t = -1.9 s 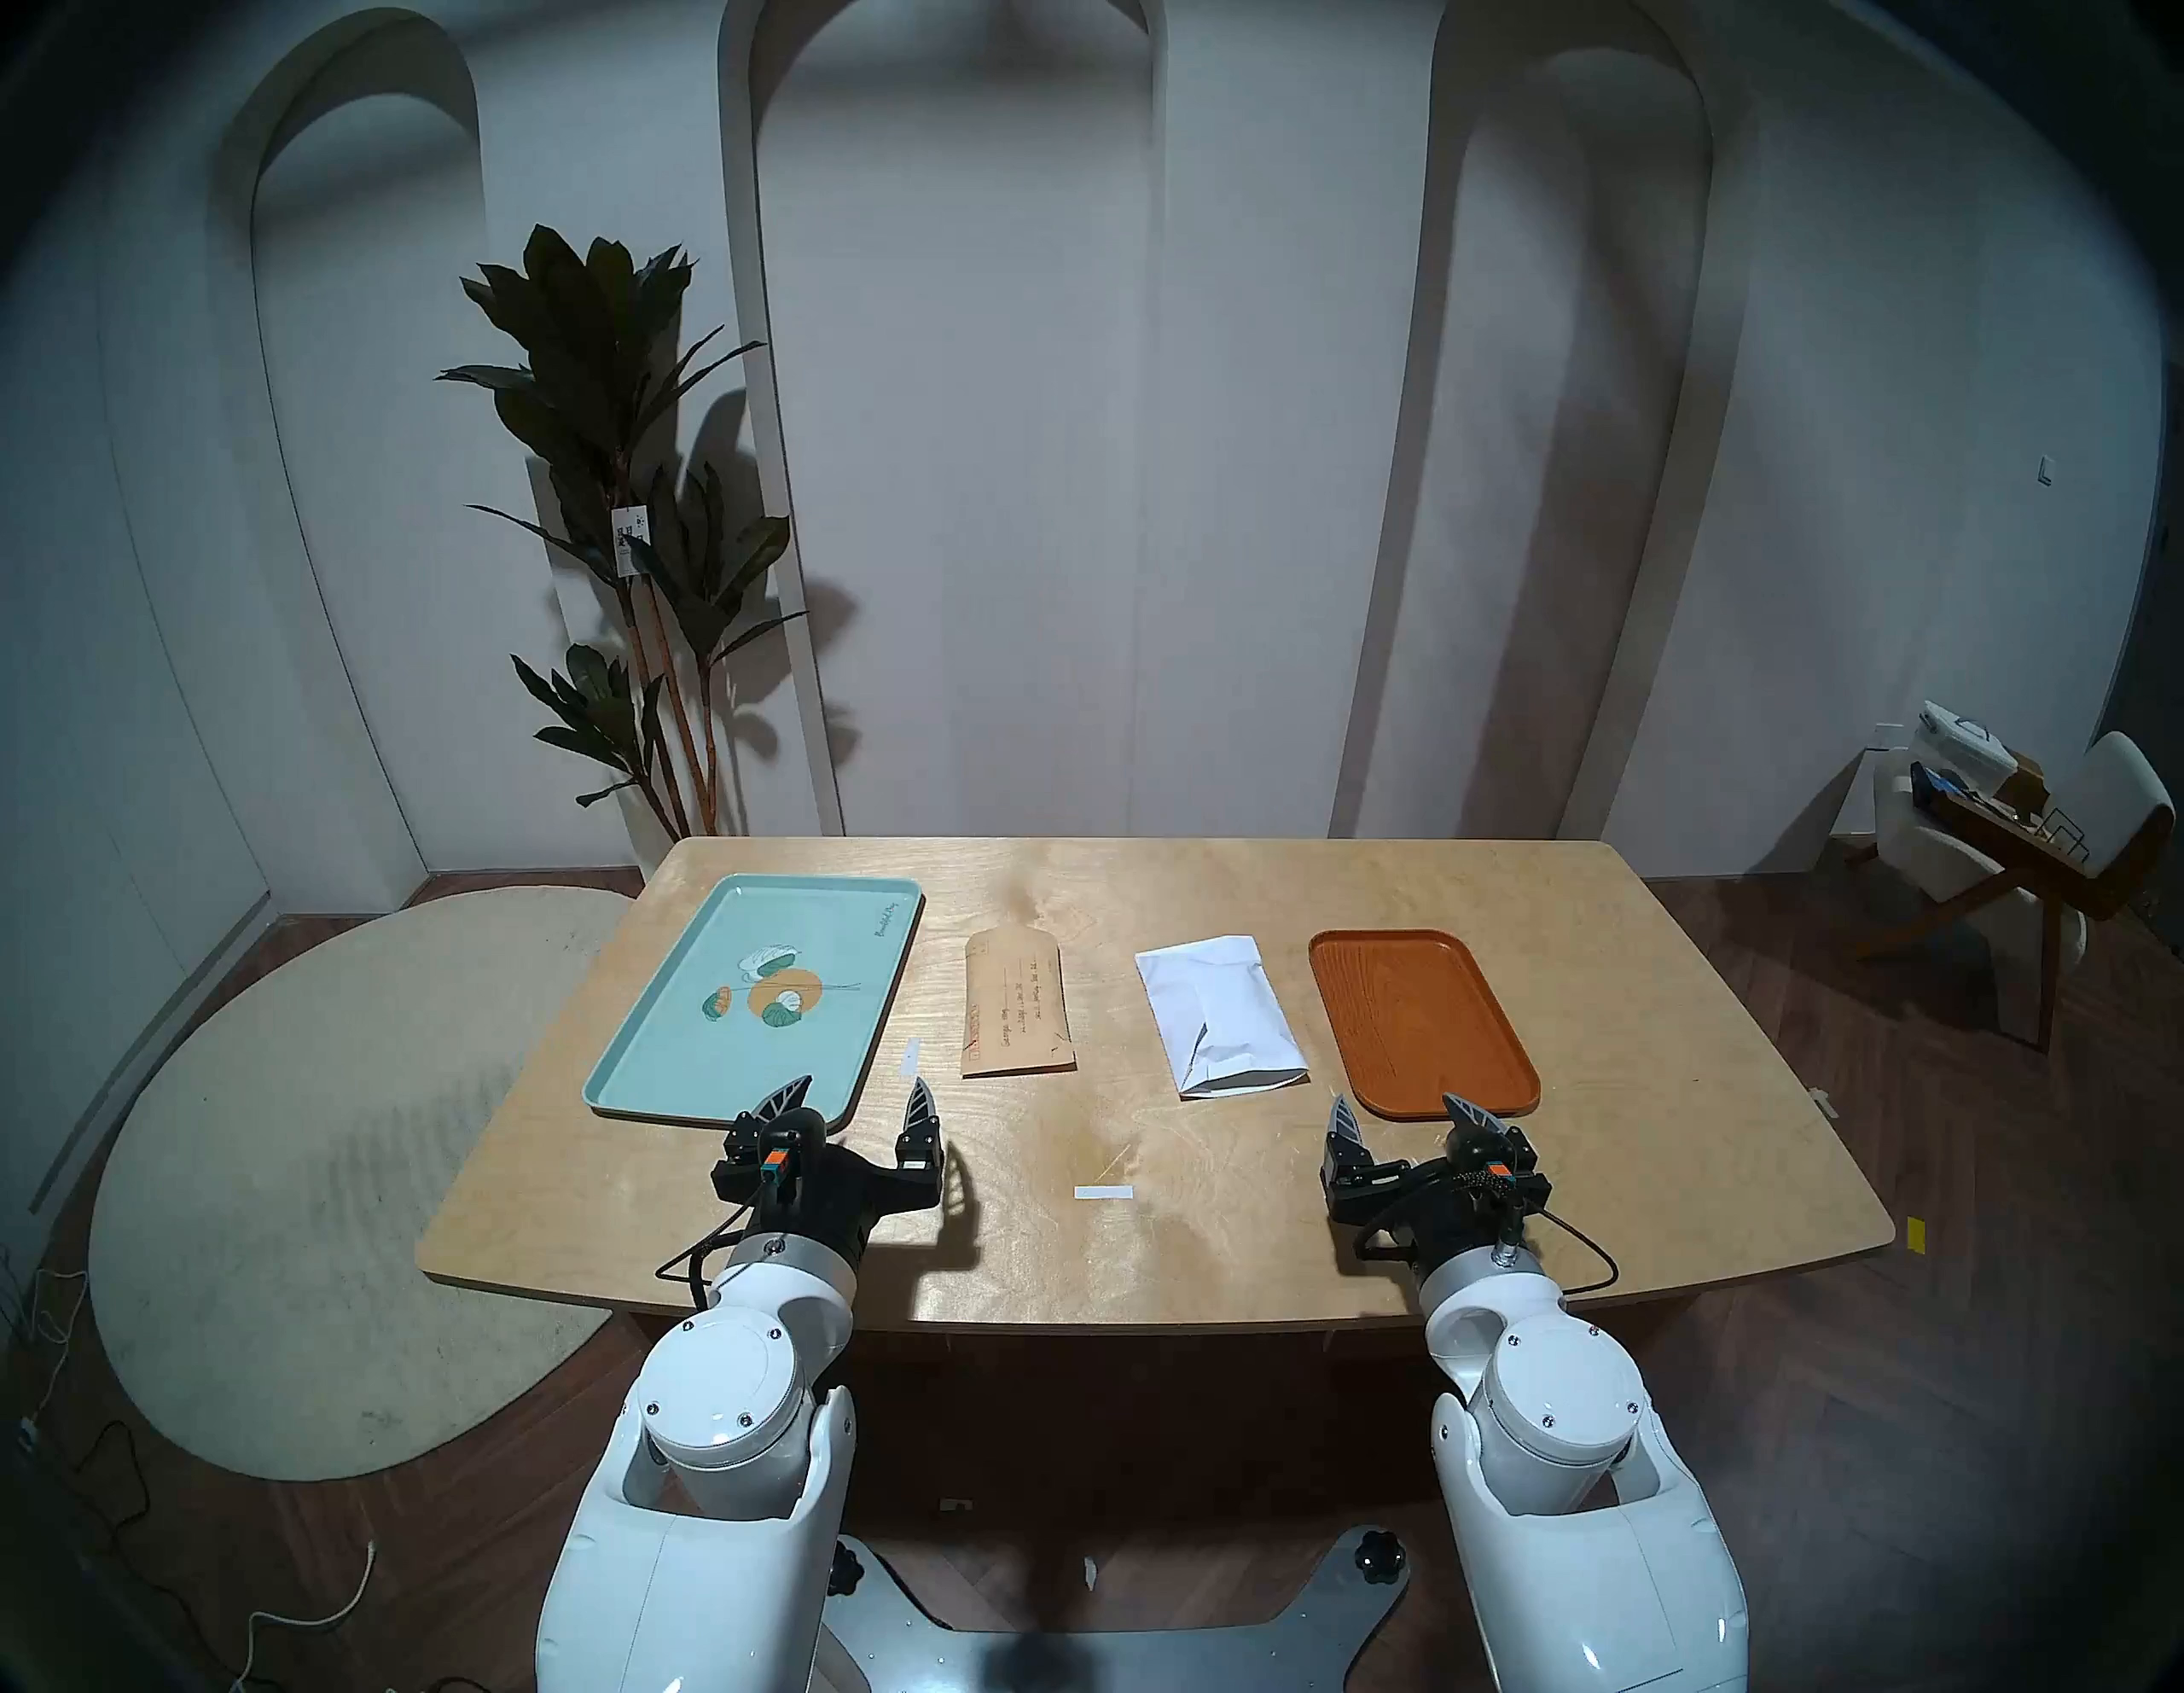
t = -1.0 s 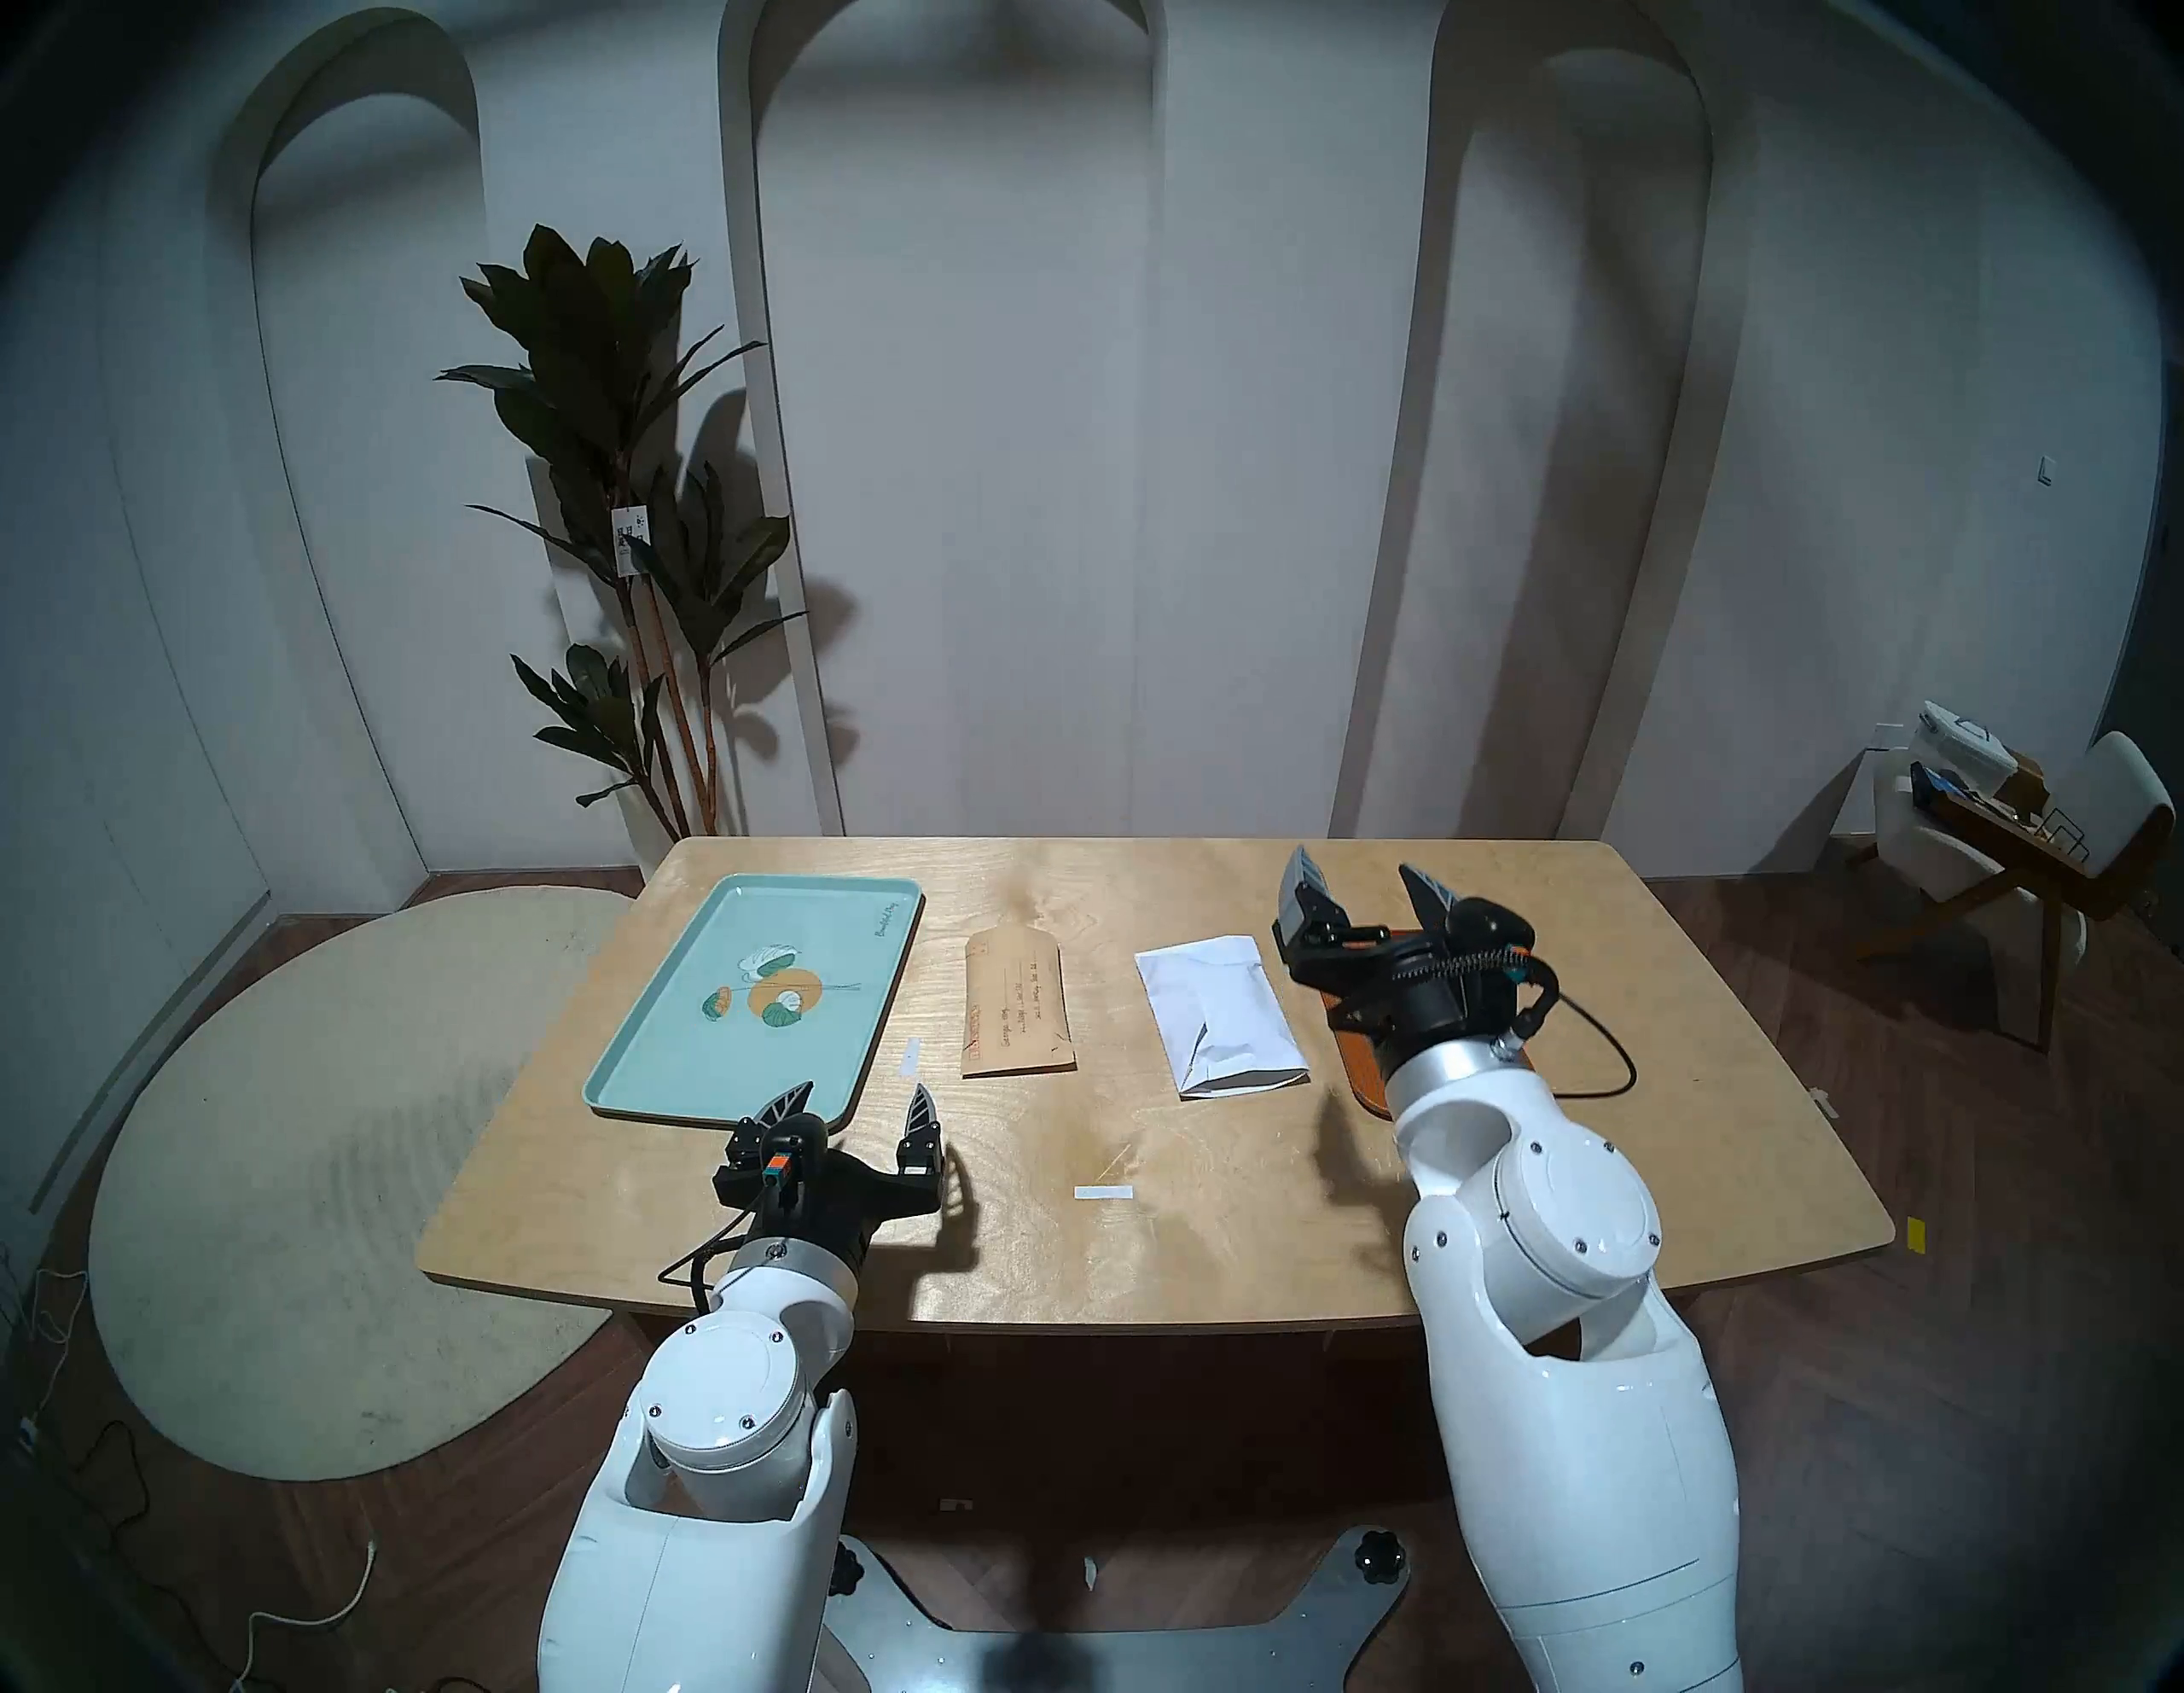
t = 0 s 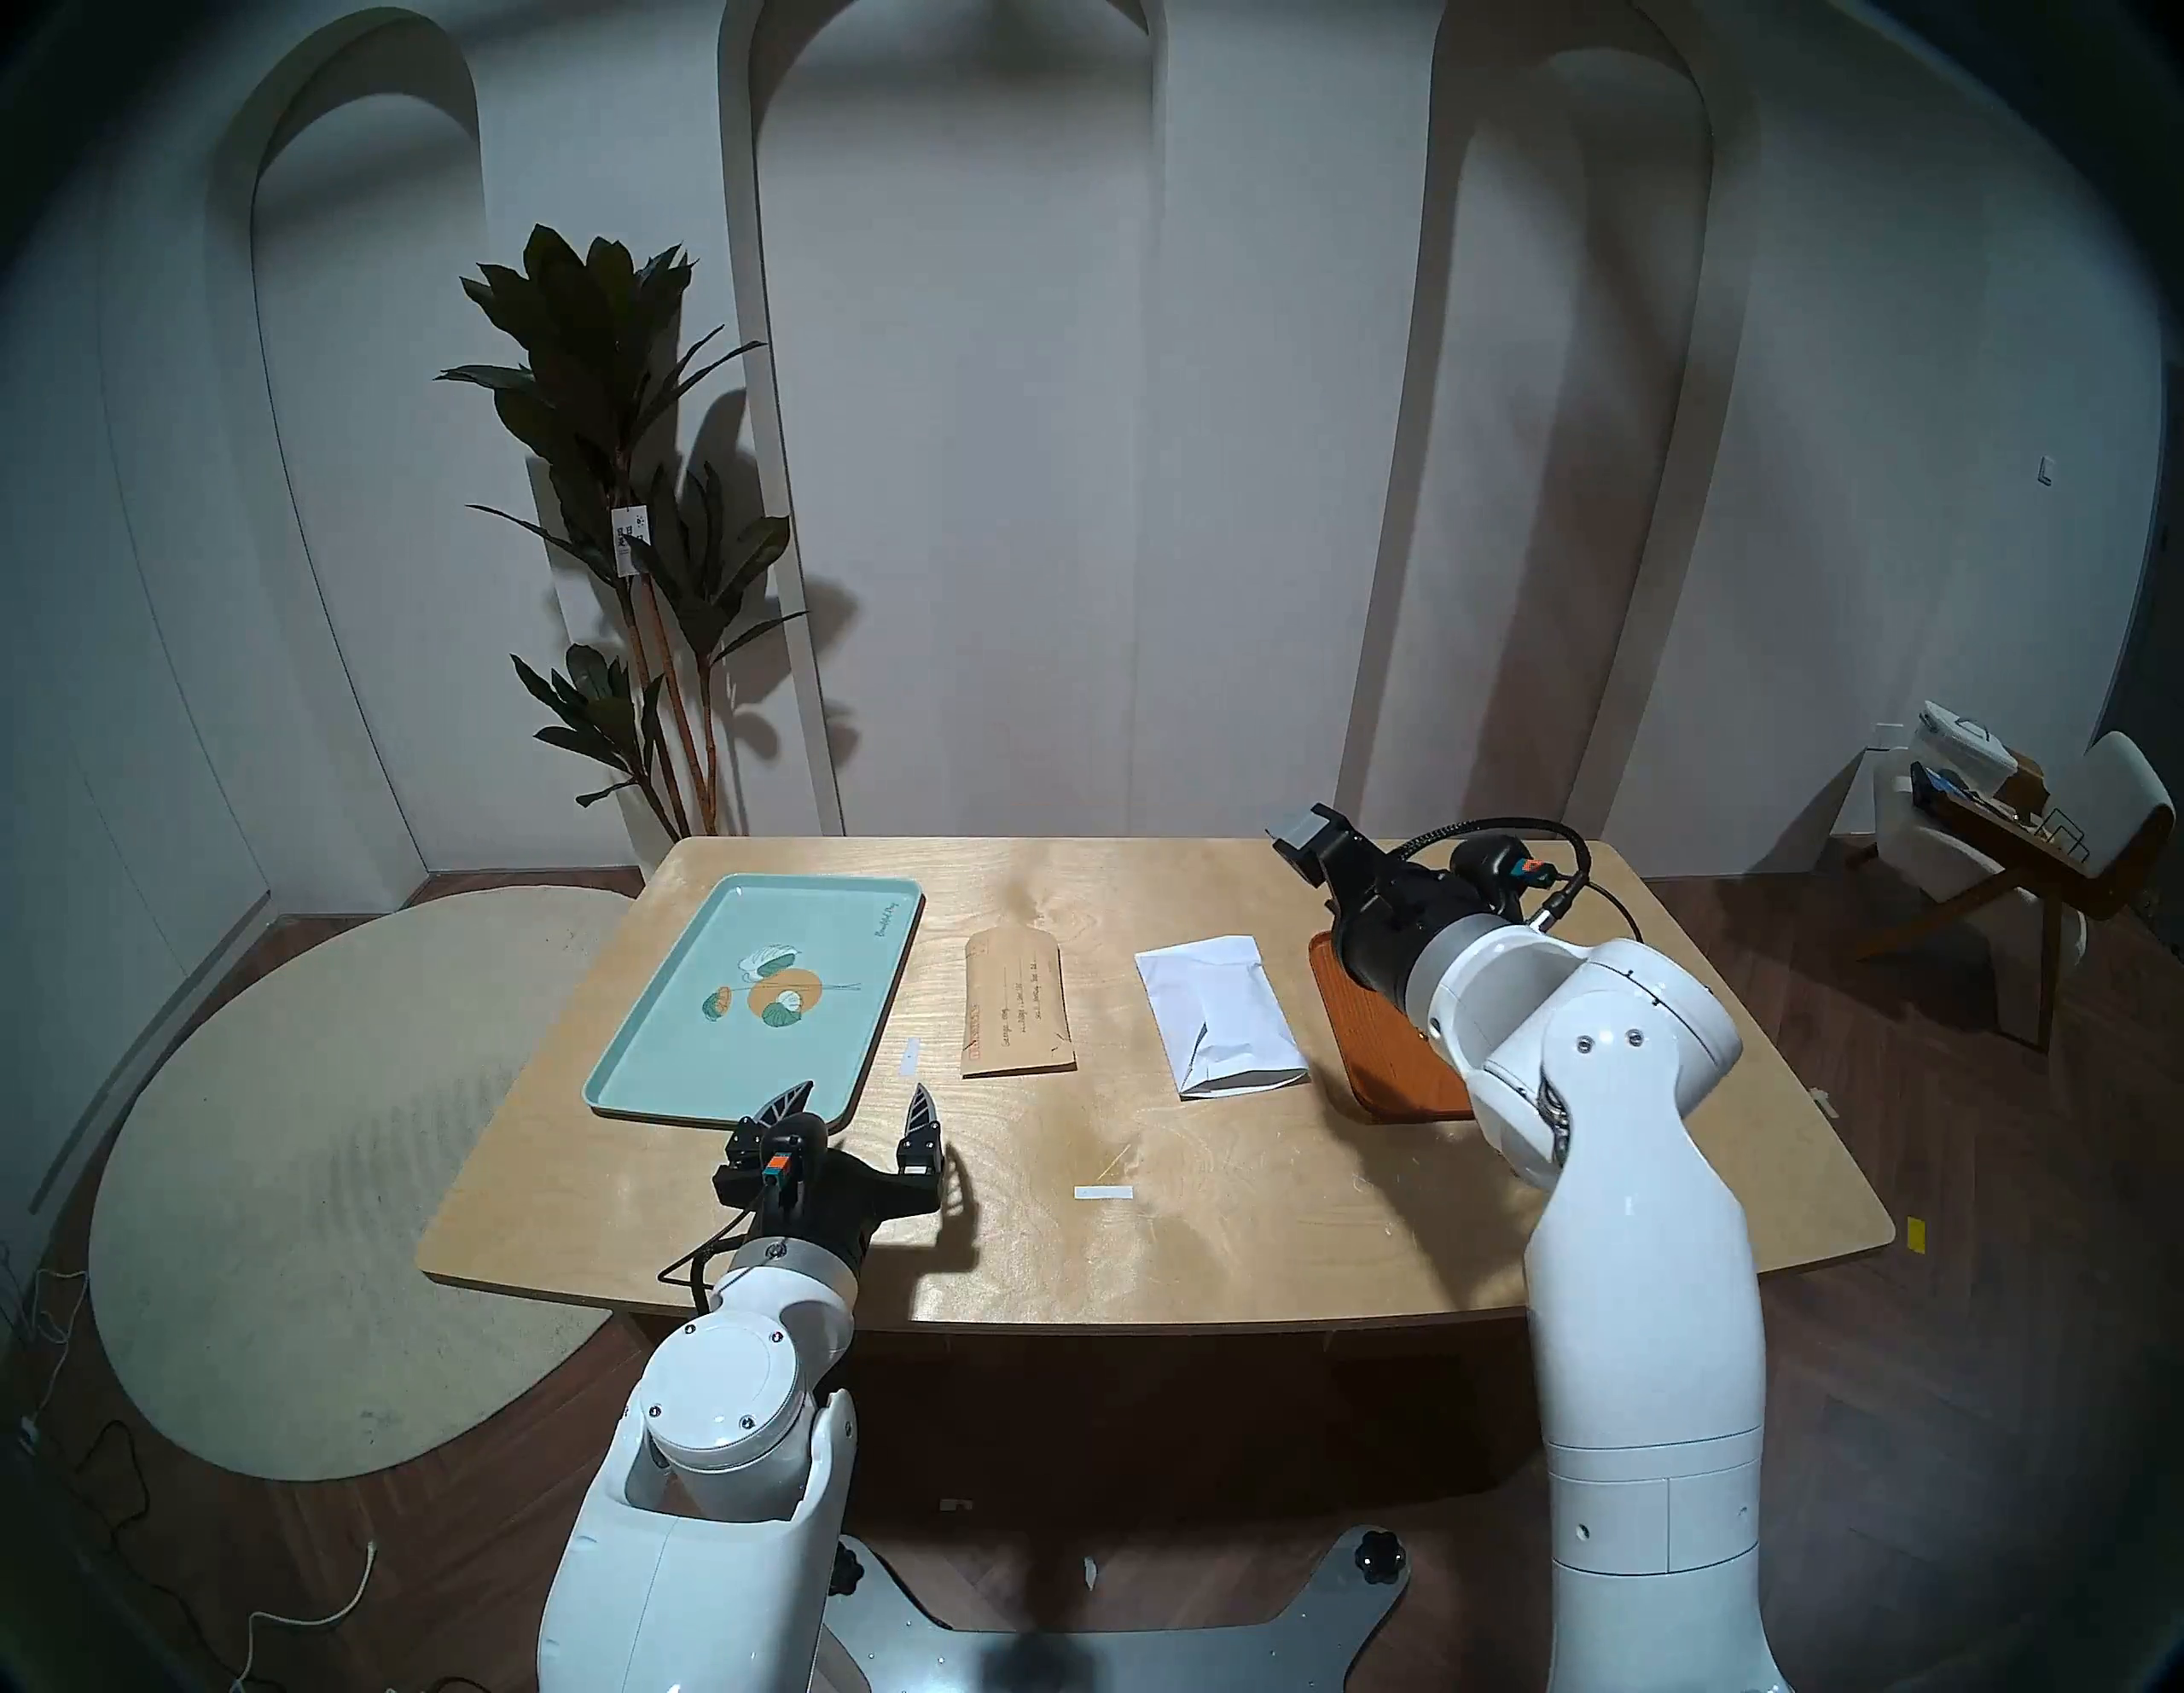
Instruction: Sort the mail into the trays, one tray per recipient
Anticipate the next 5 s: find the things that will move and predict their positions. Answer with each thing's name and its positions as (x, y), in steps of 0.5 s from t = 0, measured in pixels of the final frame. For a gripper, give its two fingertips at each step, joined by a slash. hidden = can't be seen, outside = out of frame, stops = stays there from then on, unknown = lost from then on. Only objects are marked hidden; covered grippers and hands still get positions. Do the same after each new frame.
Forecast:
robot's right gripper: (1325, 897)/(1272, 824) (1334, 995)/(1285, 913) (1352, 1048)/(1311, 963) (1314, 1109)/(1277, 1026) (1309, 1102)/(1270, 1024) (1336, 1096)/(1298, 1019) (1312, 1111)/(1274, 1036) (1290, 1080)/(1251, 1006) (1273, 1070)/(1235, 997) stops

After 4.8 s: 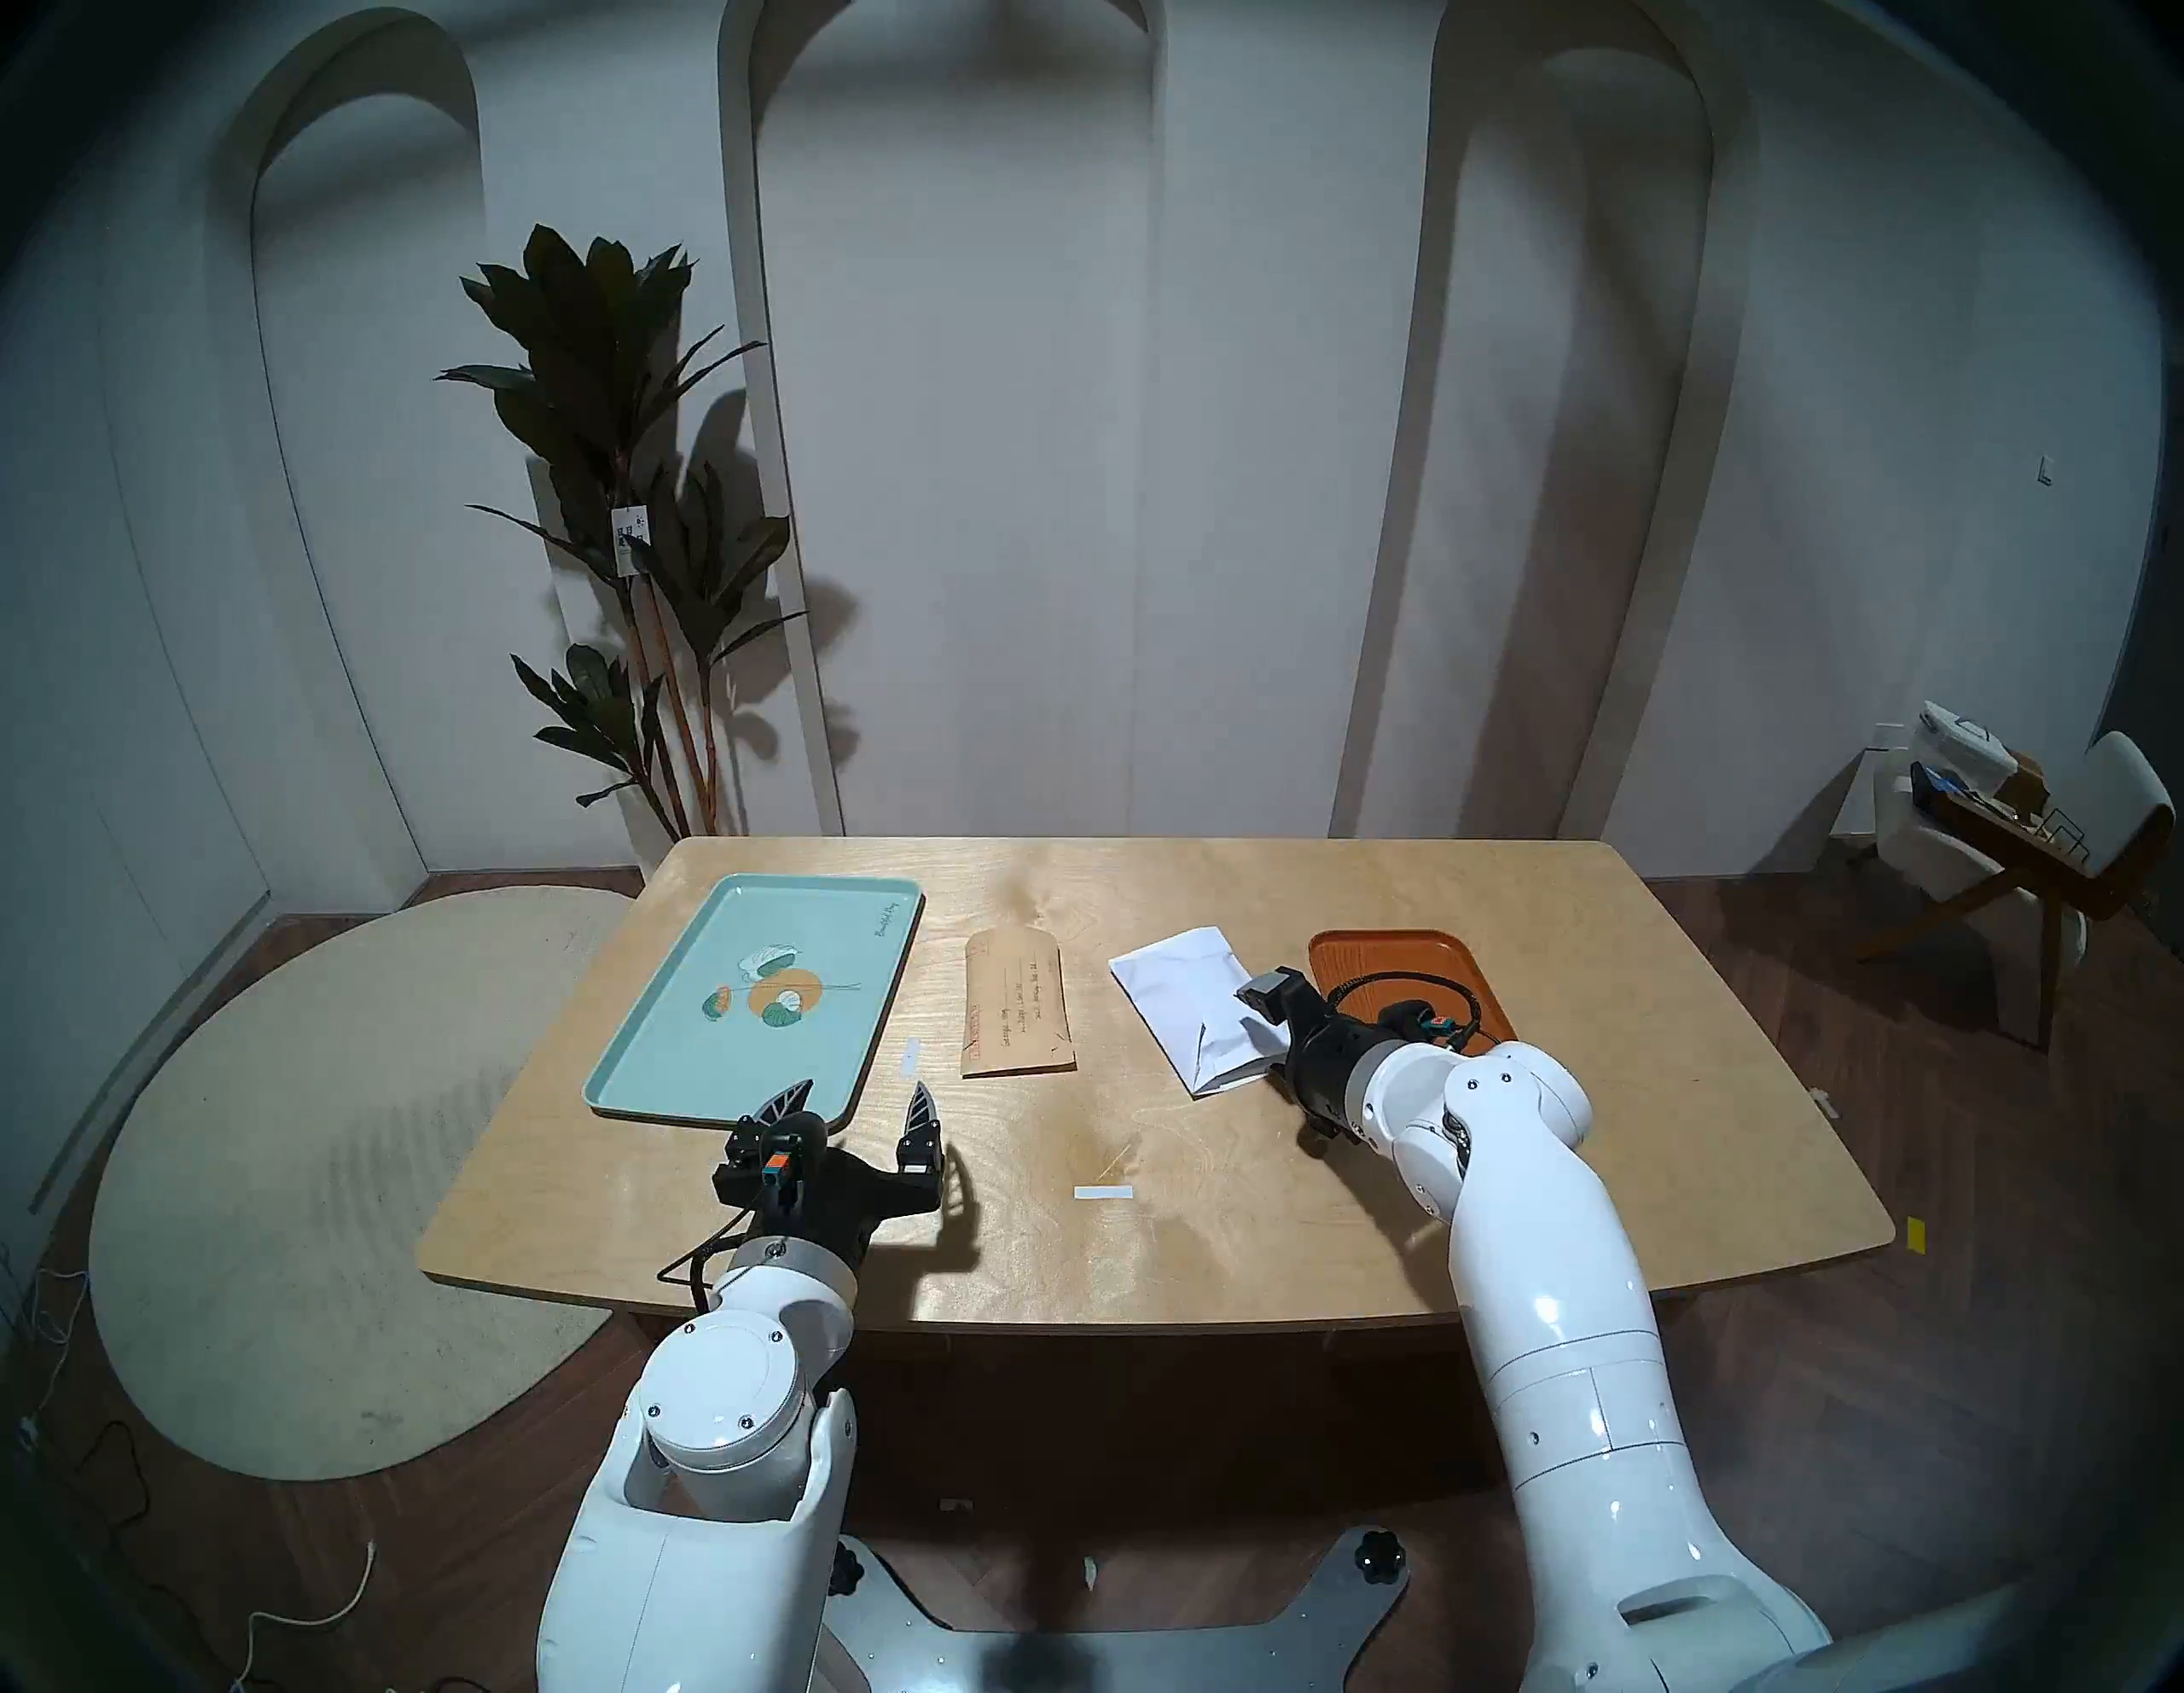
white envelope: (1201, 1007) (1187, 987) (1265, 919) (1365, 840) (1391, 876) (1406, 925) (1419, 966) (1420, 1006) (1411, 1031) stops
robot's right gripper: (1271, 1066)/(1237, 994) (1244, 1027)/(1242, 1025) (1292, 858)/(1291, 856) (1390, 791)/(1389, 789) (1421, 828)/(1420, 825) (1443, 884)/(1442, 881) (1466, 895)/(1465, 892) (1469, 1023)/(1427, 946) (1447, 1061)/(1404, 980) (1441, 979)/(1394, 900) (1534, 867)/(1464, 803)

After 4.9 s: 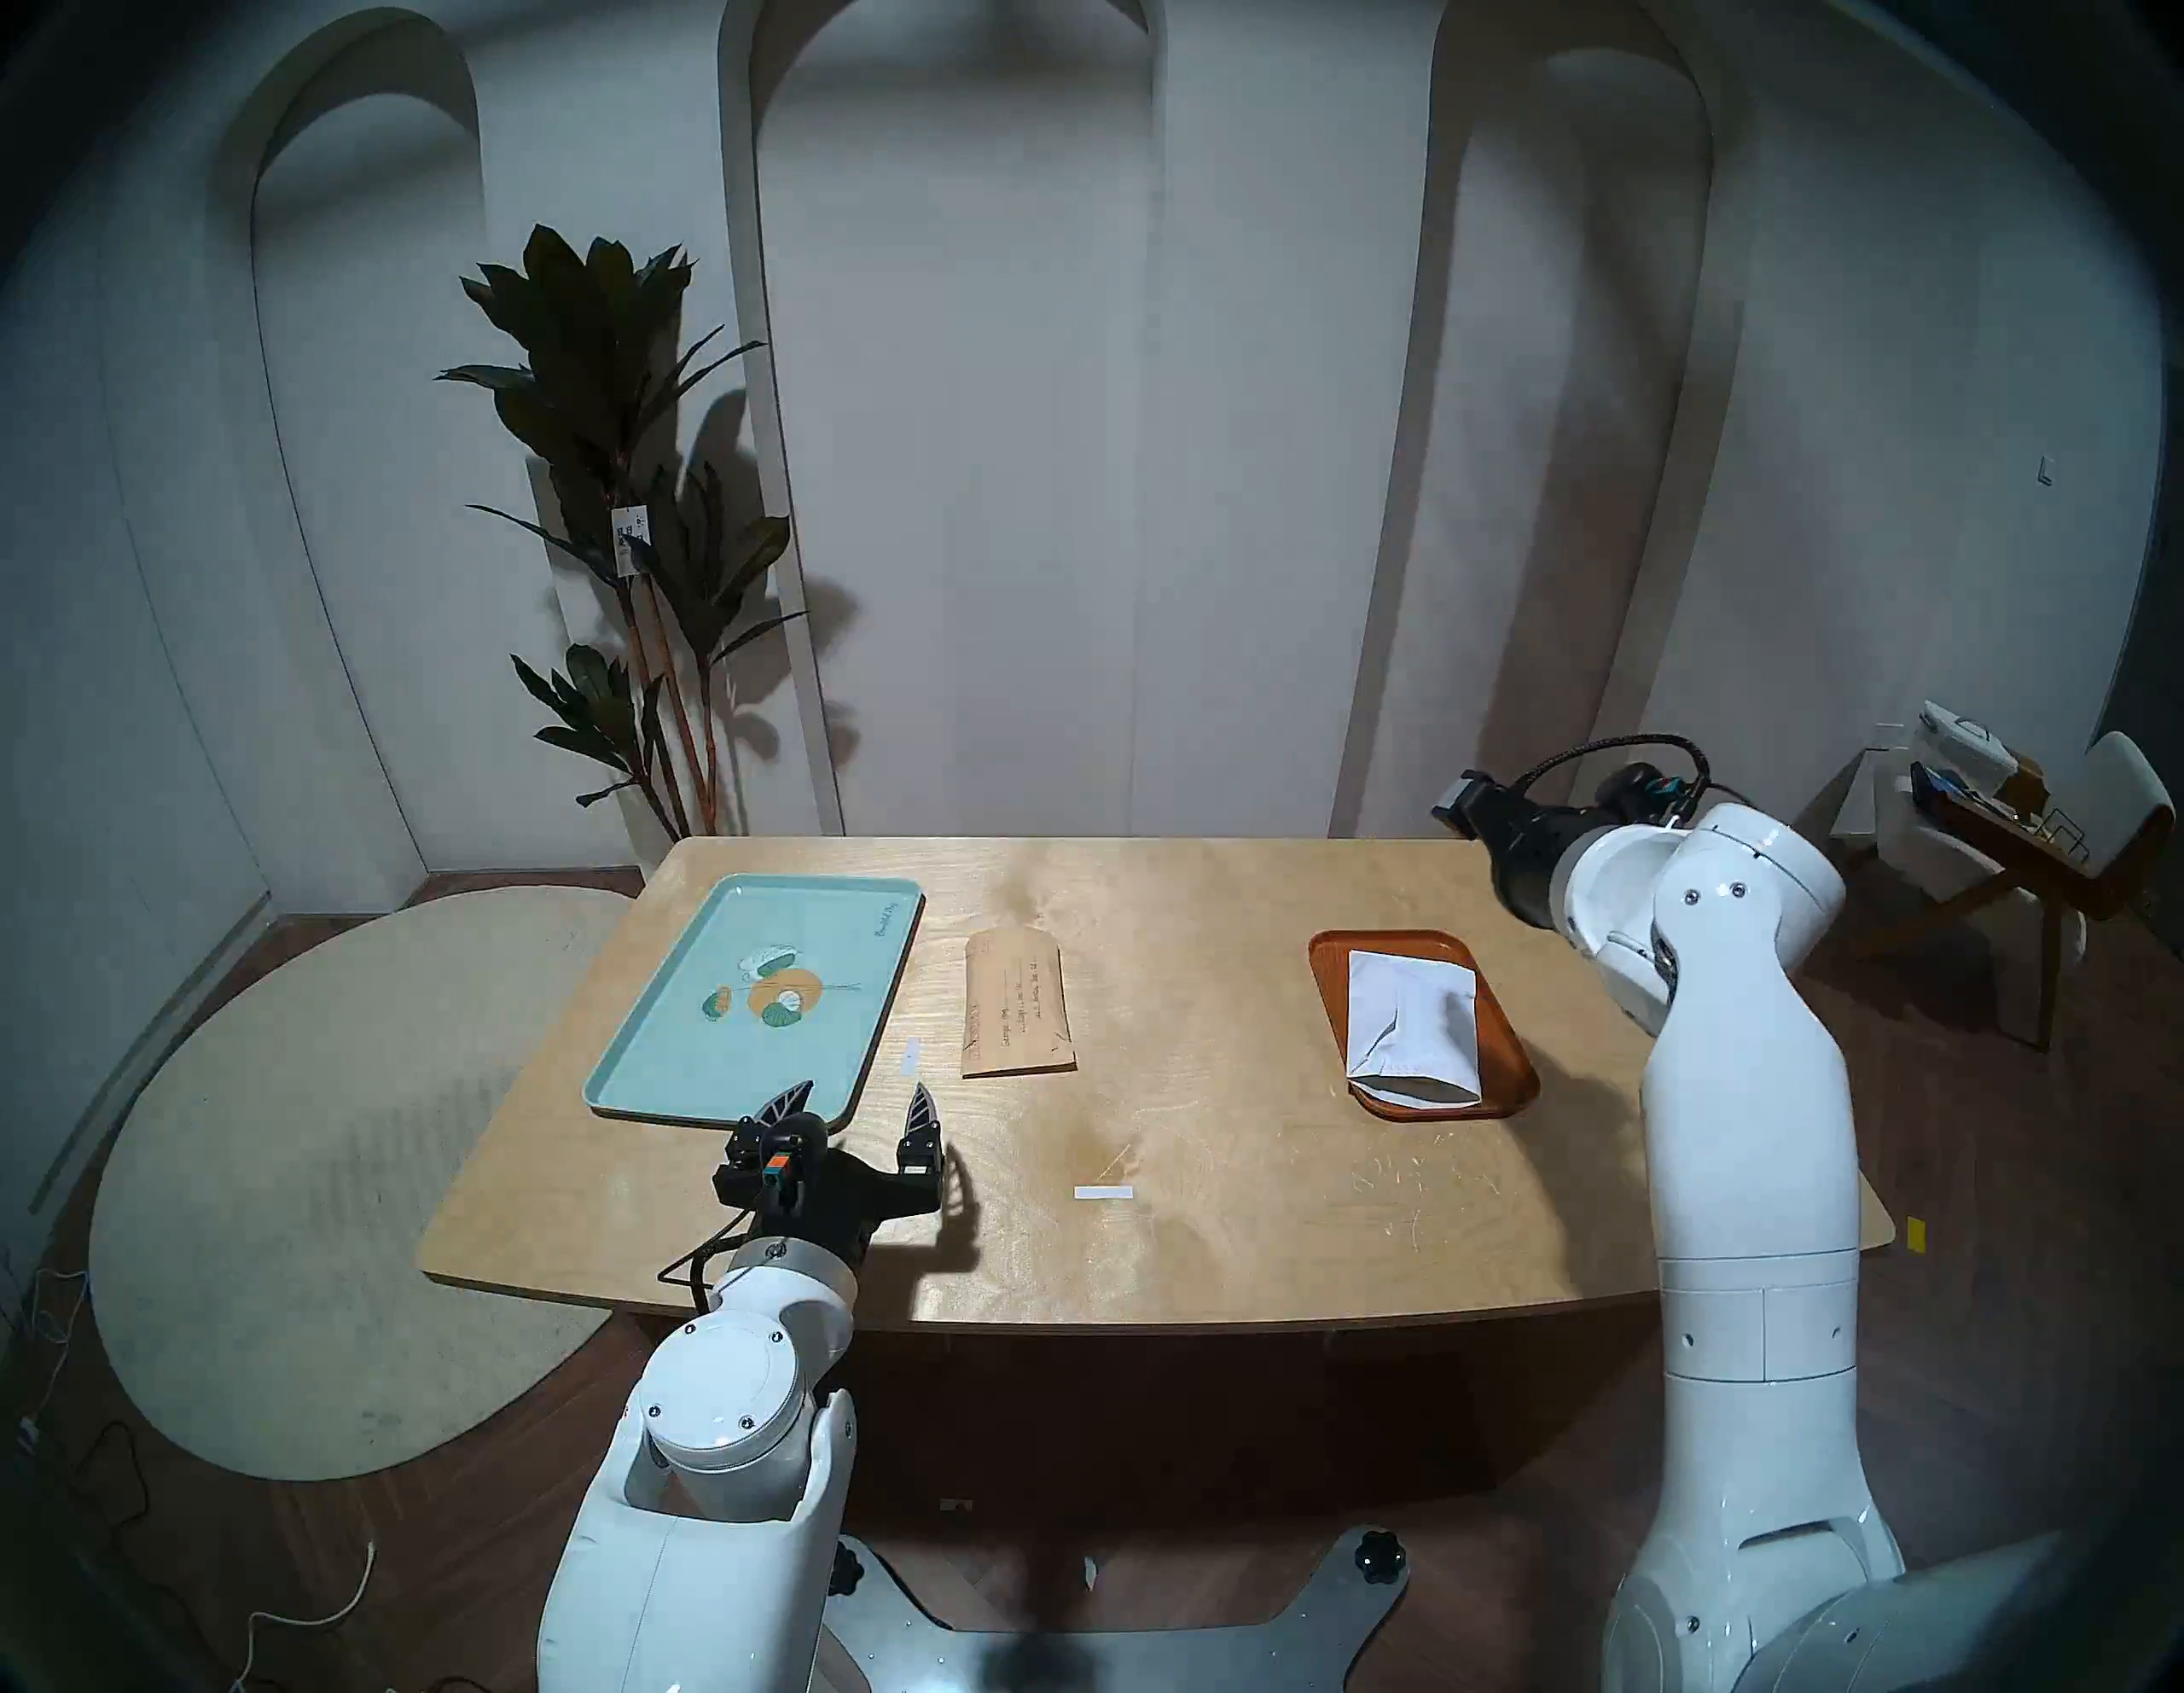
robot's left gripper: (815, 1087)/(917, 1090) (815, 1088)/(918, 1091) (815, 1088)/(918, 1091) (815, 1088)/(917, 1091) (815, 1088)/(917, 1091) (815, 1087)/(917, 1090) (815, 1087)/(917, 1090) (815, 1087)/(917, 1090) (815, 1087)/(917, 1090) (832, 1080)/(934, 1091) (932, 1007)/(1017, 1071)
robot's right gripper: (1496, 873)/(1429, 807) (1672, 823)/(1589, 773) (1731, 736)/(1634, 710) (1744, 791)/(1649, 787) (1776, 784)/(1687, 798) (1705, 819)/(1633, 862) (1701, 769)/(1625, 814) (1699, 747)/(1608, 767) (1678, 765)/(1586, 782) stops

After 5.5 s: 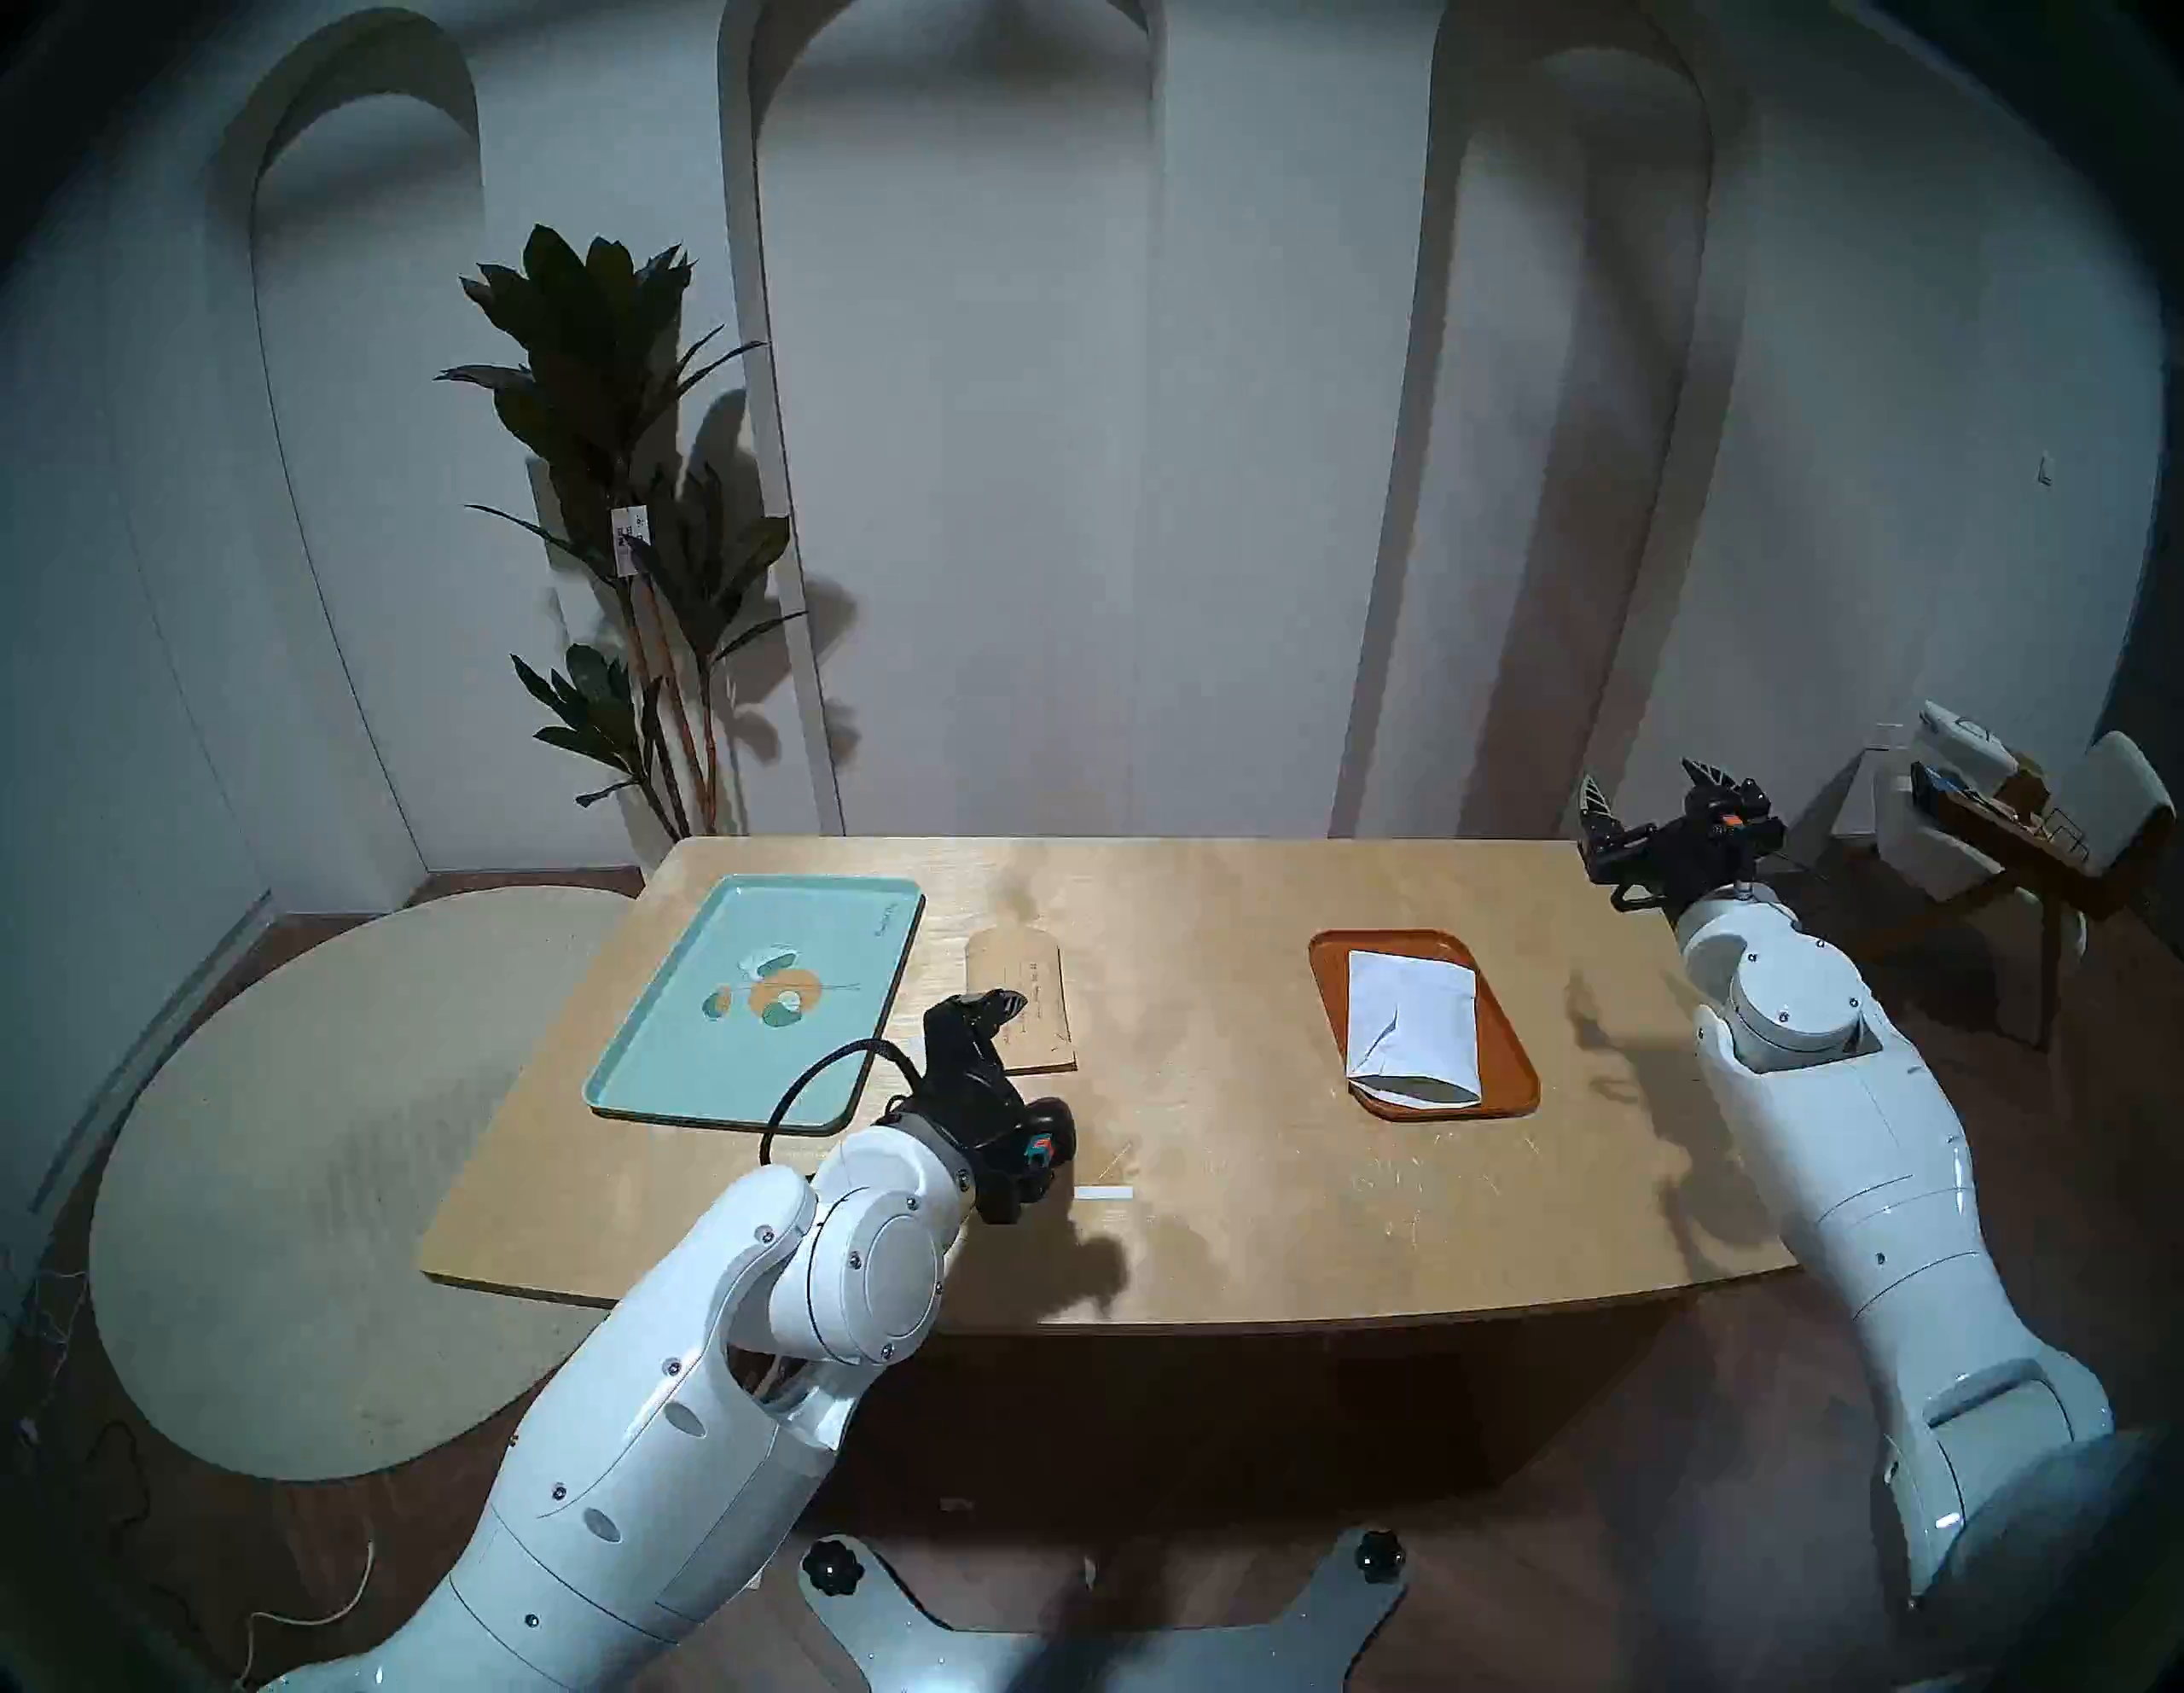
brown paper envelope: (1017, 1000) (1017, 1000) (1017, 1000) (1017, 1000) (1017, 1000) (1017, 1000) (1017, 1000) (1017, 994) (1017, 980) (994, 896) (928, 823)
robot's left gripper: (1022, 1008)/(1053, 1105) (1027, 1037)/(1024, 1134) (1025, 987)/(1022, 1079) (1018, 953)/(1018, 1045) (1019, 976)/(1026, 1069) (1034, 1006)/(1046, 1099) (1045, 1003)/(1056, 1093) (1051, 984)/(1061, 1070) (1052, 994)/(1052, 997) (1024, 883)/(1024, 885) (927, 759)/(929, 762)

